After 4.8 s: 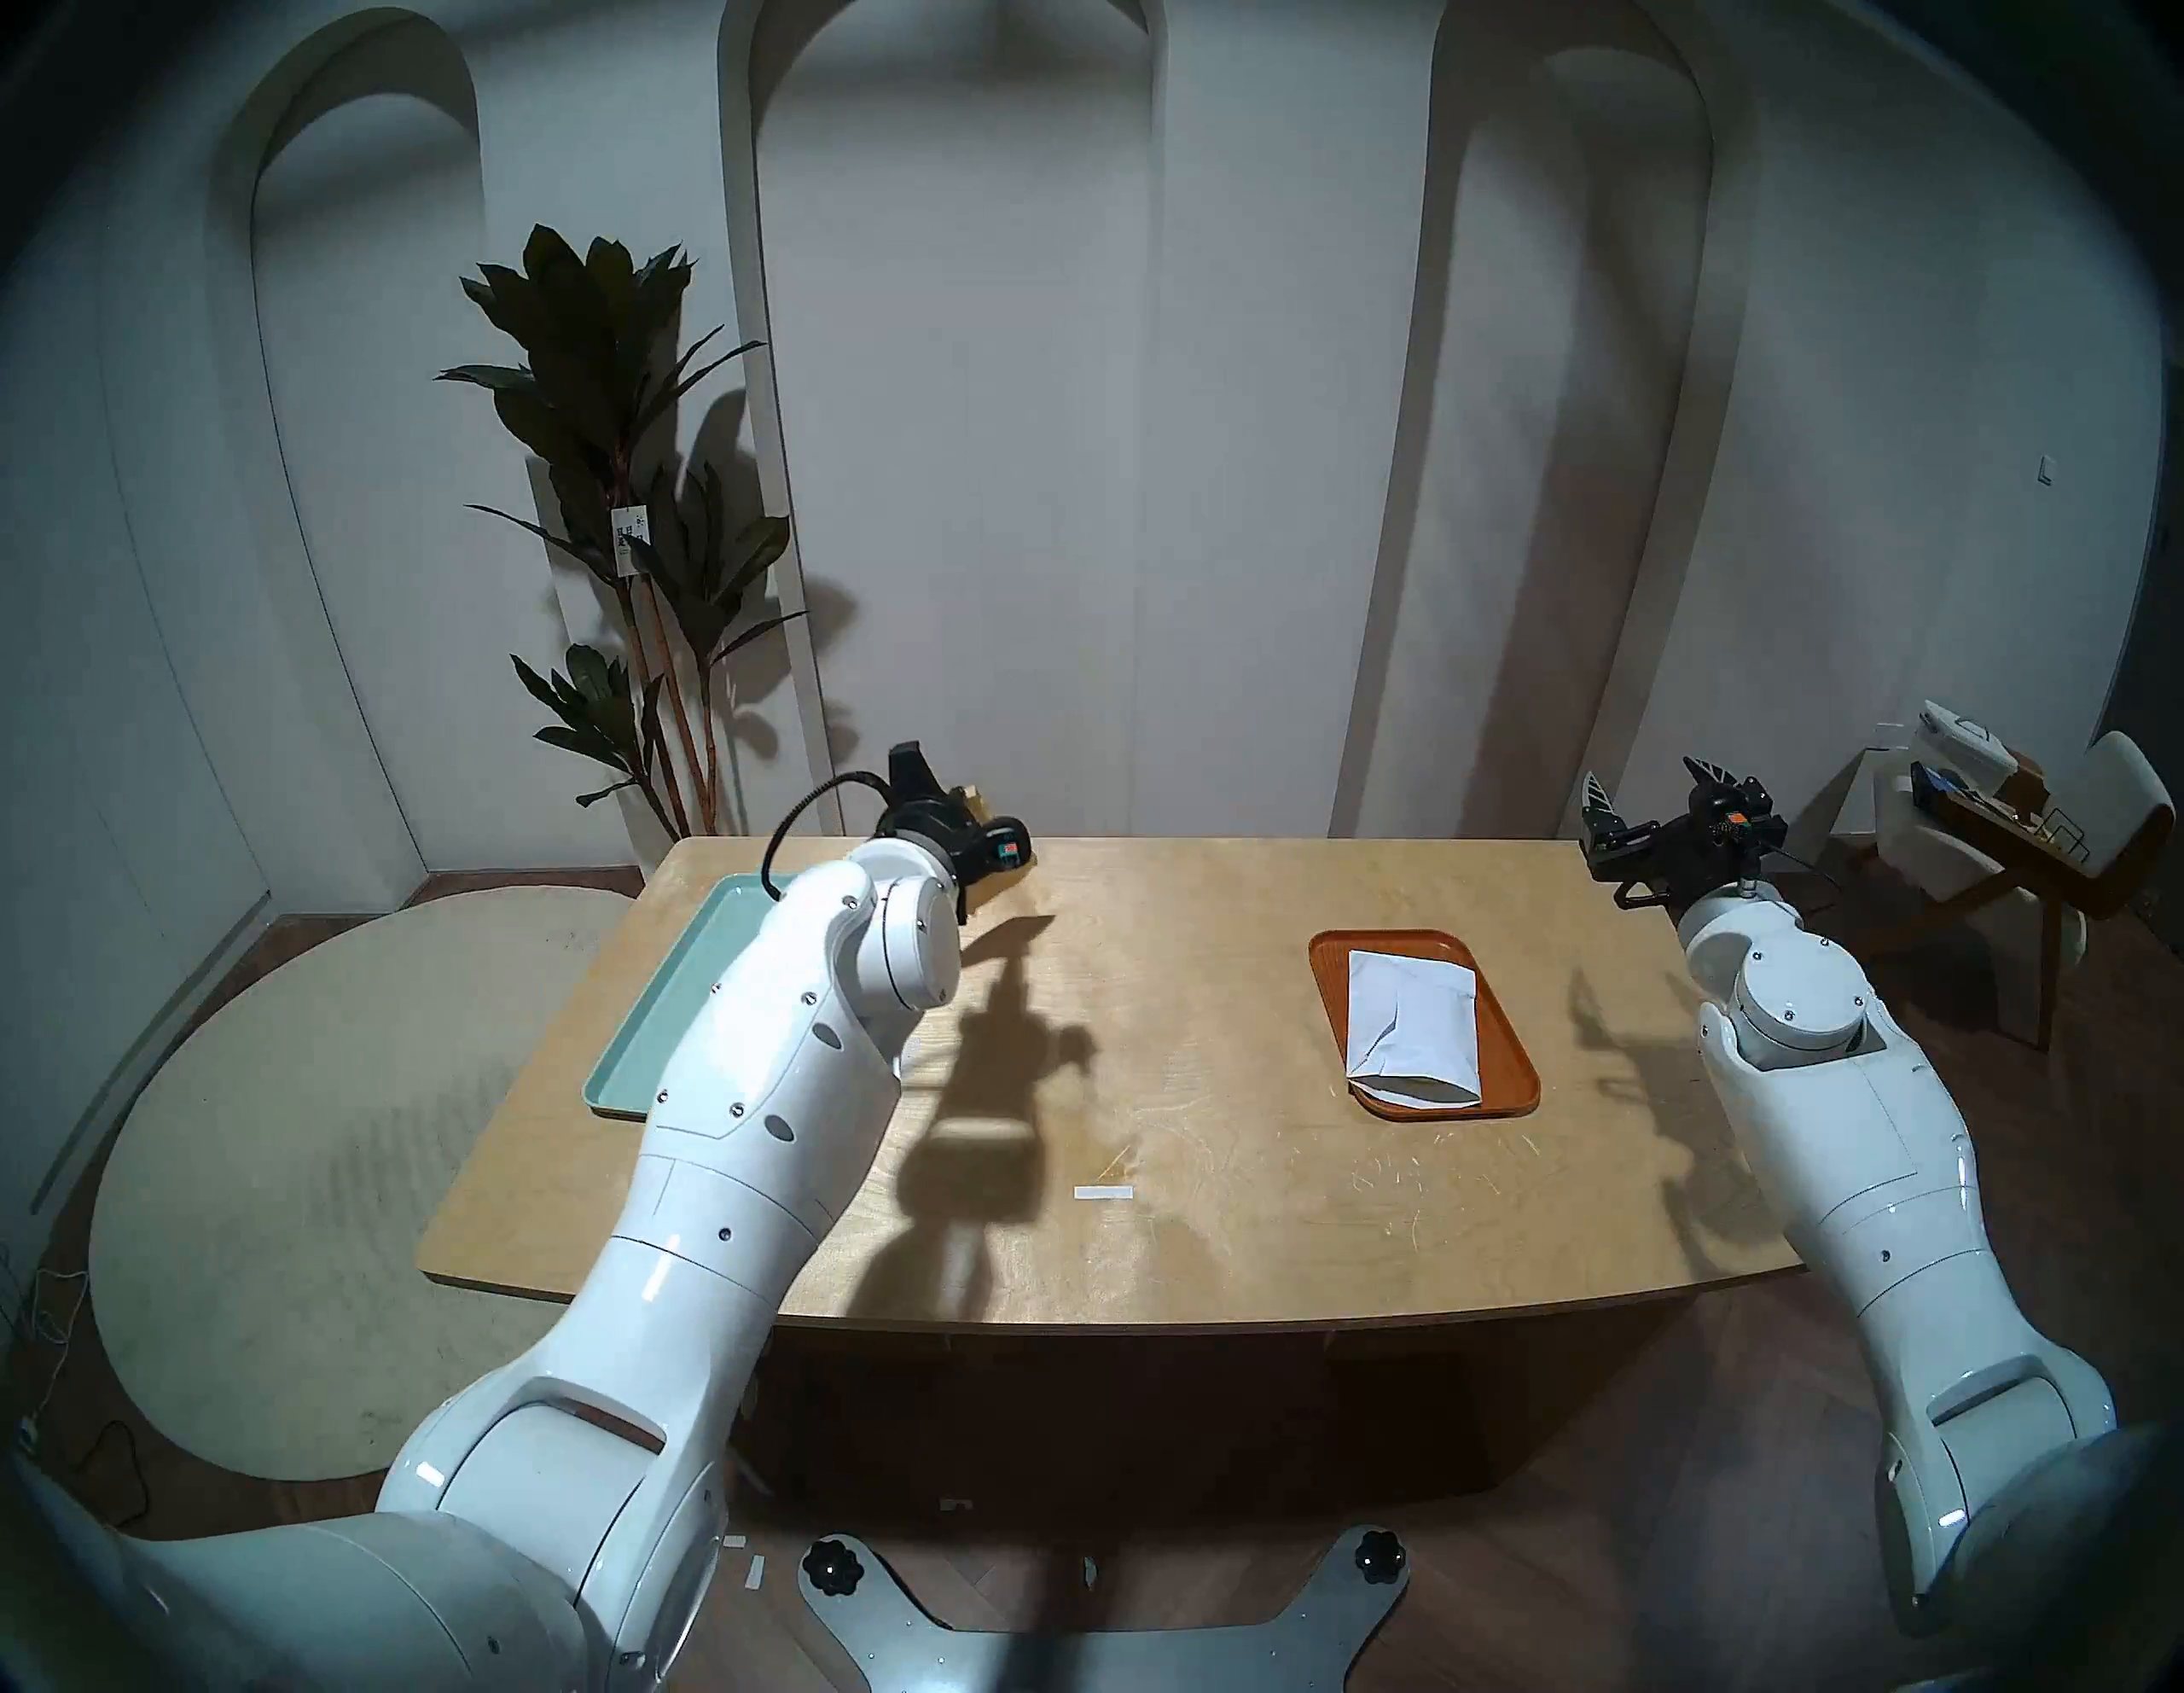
brown paper envelope: (966, 843) (870, 792) (838, 850) (807, 909) (781, 956) stops
robot's left gripper: (968, 801)/(969, 804) (860, 728)/(861, 731) (718, 808)/(720, 811) (751, 900)/(752, 902) (795, 982)/(796, 984) (759, 963)/(801, 1040) (800, 805)/(875, 868) (953, 671)/(1048, 719) (982, 648)/(1085, 665) (958, 680)/(1064, 687) (956, 679)/(1063, 685)

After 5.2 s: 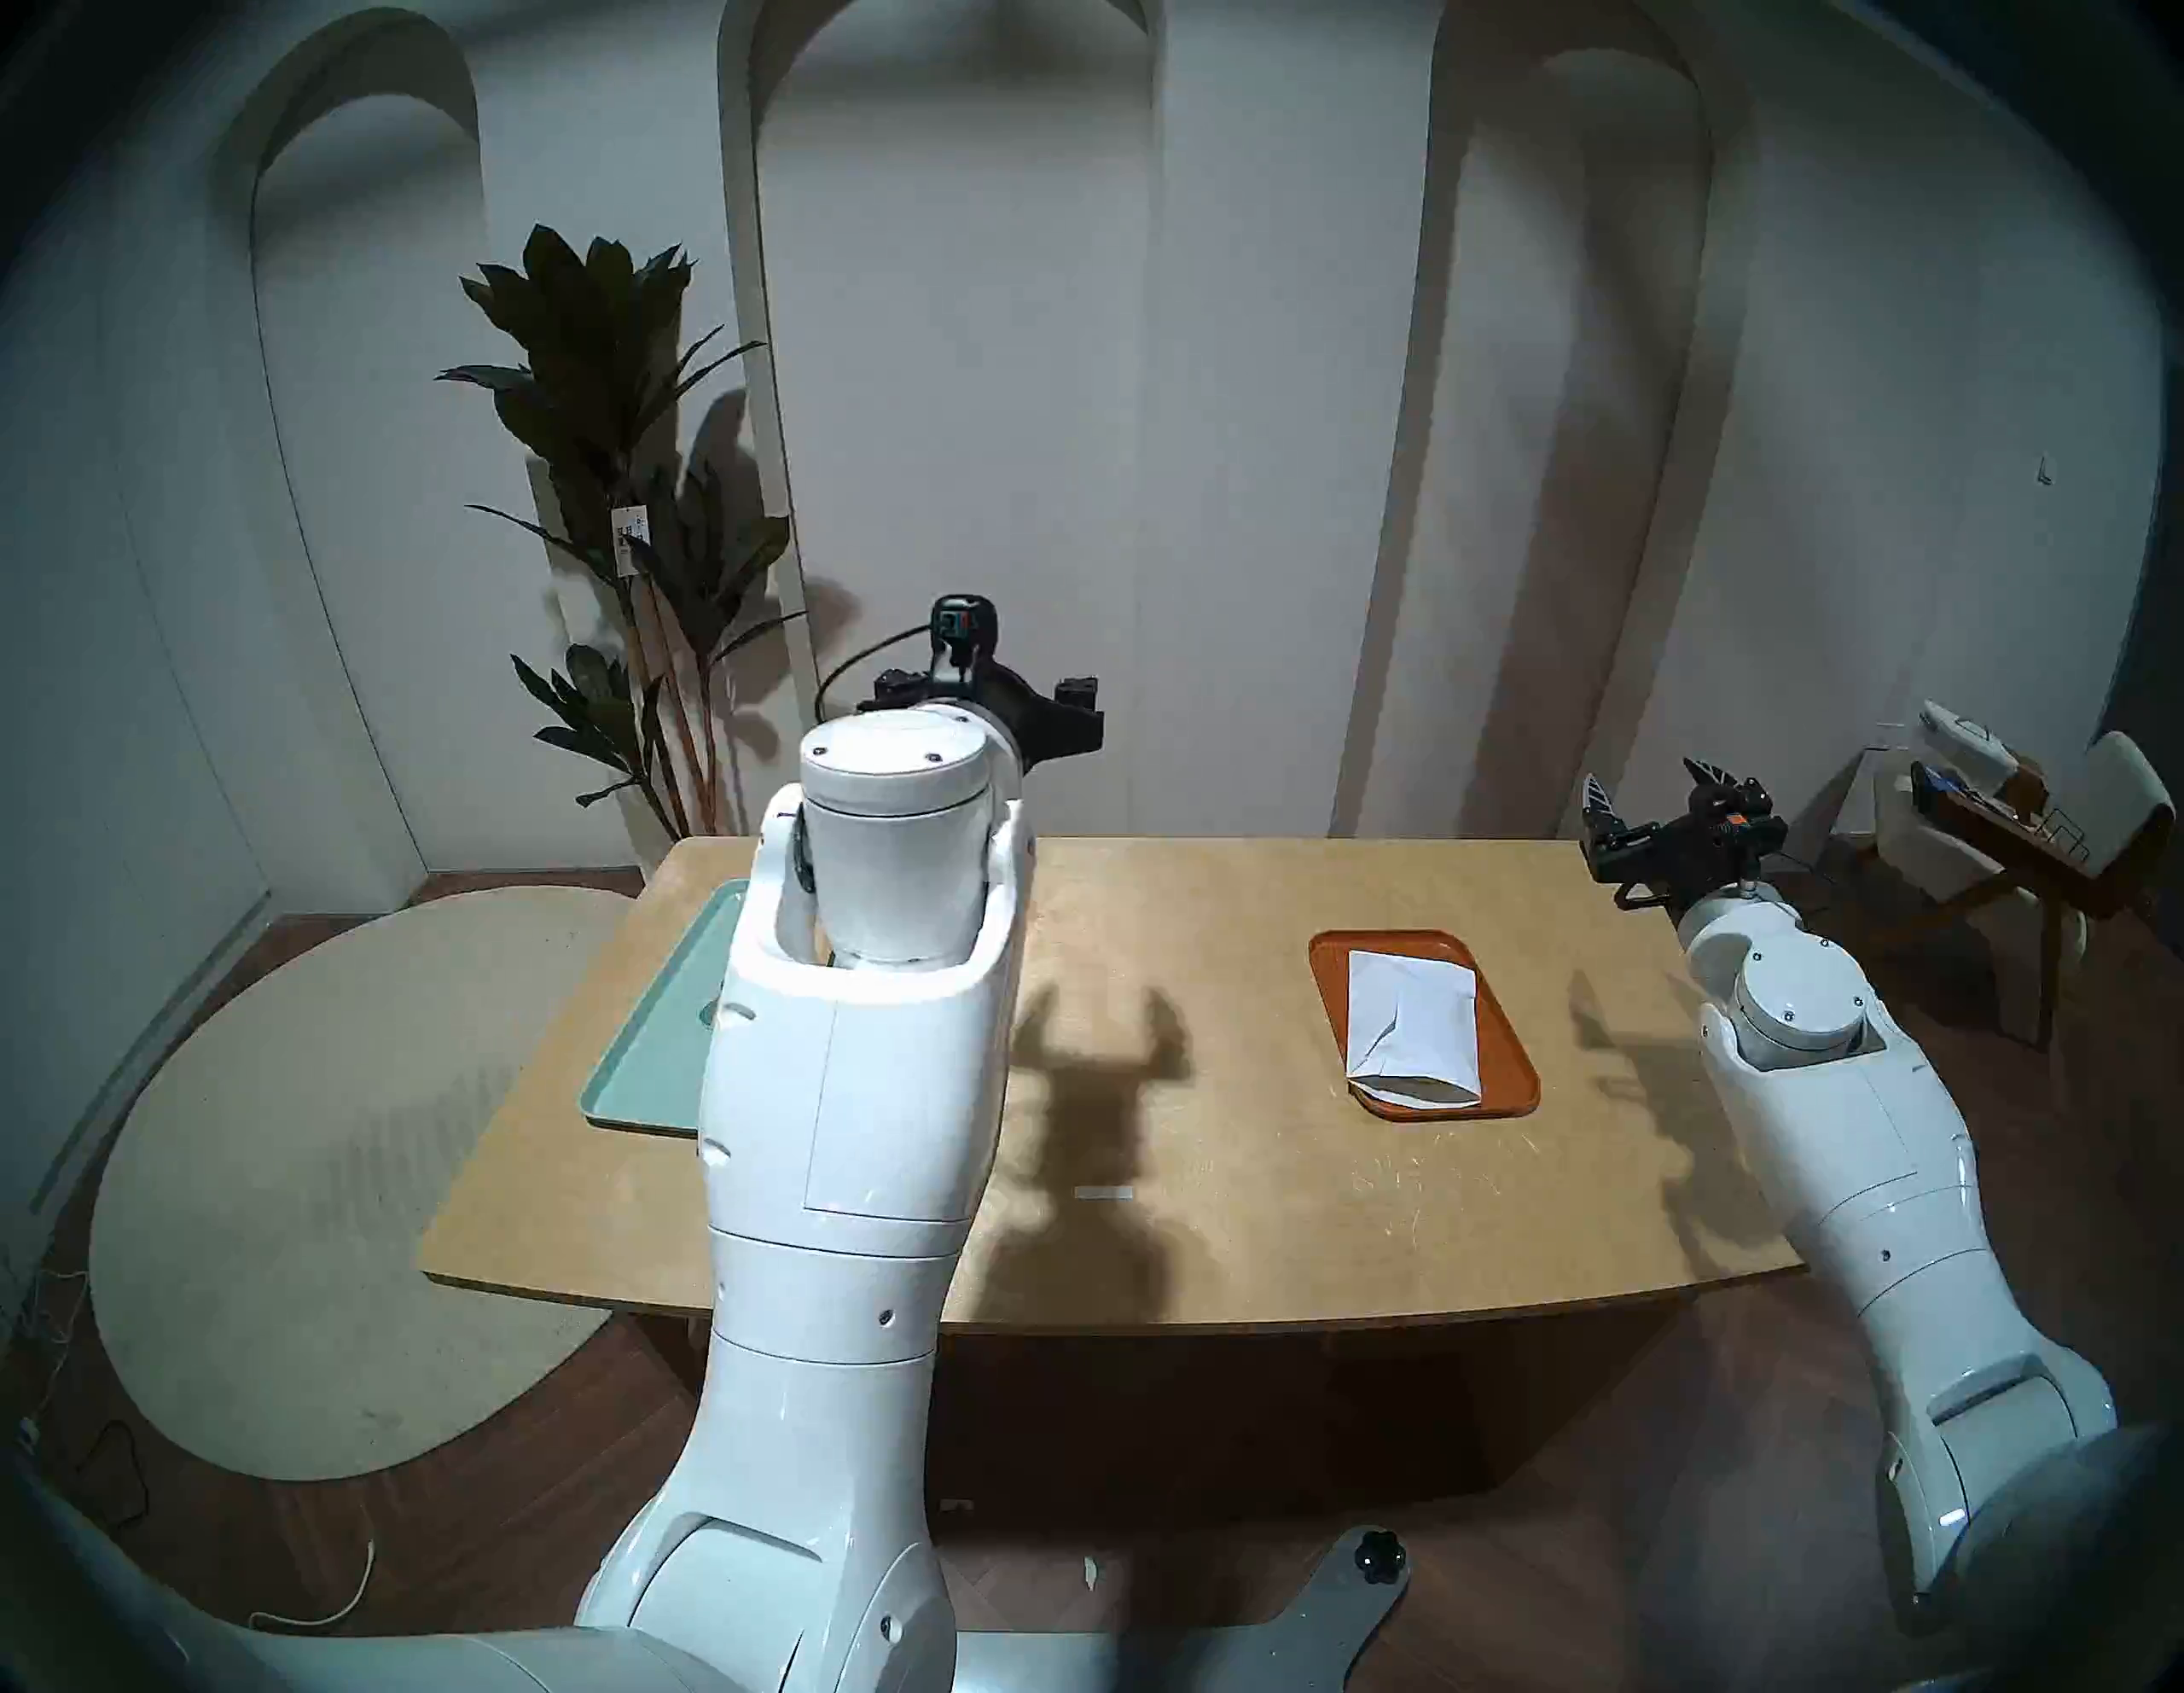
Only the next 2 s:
robot's left gripper: (955, 677)/(1063, 682) (960, 675)/(1067, 681) (867, 659)/(973, 666) (650, 649)/(758, 655) (632, 645)/(740, 657)

